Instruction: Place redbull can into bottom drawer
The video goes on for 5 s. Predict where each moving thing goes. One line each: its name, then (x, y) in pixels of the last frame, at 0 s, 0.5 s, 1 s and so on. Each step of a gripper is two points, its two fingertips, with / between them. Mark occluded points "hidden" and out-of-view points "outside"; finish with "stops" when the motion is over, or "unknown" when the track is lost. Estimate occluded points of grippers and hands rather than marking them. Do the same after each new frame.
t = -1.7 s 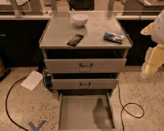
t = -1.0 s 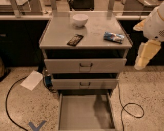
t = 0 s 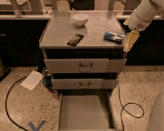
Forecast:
blue and silver Red Bull can: (114, 37) (114, 37) (114, 37) (114, 37) (114, 37) (114, 37) (114, 37) (116, 39) (116, 41) (120, 33) (125, 28)
white robot gripper with yellow fingers: (126, 50)/(124, 23) (127, 48)/(126, 20) (124, 46)/(122, 18) (119, 45)/(117, 19) (116, 47)/(115, 23) (113, 48)/(113, 26) (111, 48)/(112, 29) (110, 45)/(111, 34) (110, 45)/(111, 36) (113, 37)/(115, 27) (117, 31)/(119, 21)

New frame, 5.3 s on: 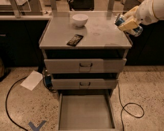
blue and silver Red Bull can: (128, 25) (123, 35) (122, 38) (116, 53) (110, 68) (106, 75) (105, 76) (101, 88) (98, 100) (96, 107) (95, 108)
white robot gripper with yellow fingers: (119, 28)/(122, 17) (115, 38)/(118, 26) (114, 41)/(117, 29) (108, 55)/(112, 44) (102, 70)/(106, 60) (98, 76)/(102, 66) (97, 78)/(101, 68) (94, 89)/(98, 79) (91, 102)/(95, 93) (89, 108)/(93, 99) (88, 109)/(92, 101)

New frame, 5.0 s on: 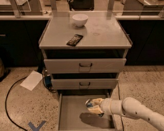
blue and silver Red Bull can: (95, 108) (92, 110) (90, 112) (90, 113) (89, 115) (88, 116) (88, 117) (87, 117) stops
white robot gripper with yellow fingers: (88, 109)/(92, 101) (86, 111)/(90, 103) (85, 113)/(88, 106) (84, 115)/(87, 107) (84, 116)/(87, 109) (83, 118)/(87, 111) (83, 118)/(87, 111) (83, 118)/(86, 111) (82, 118)/(86, 112) (82, 119)/(86, 111) (81, 121)/(88, 109)

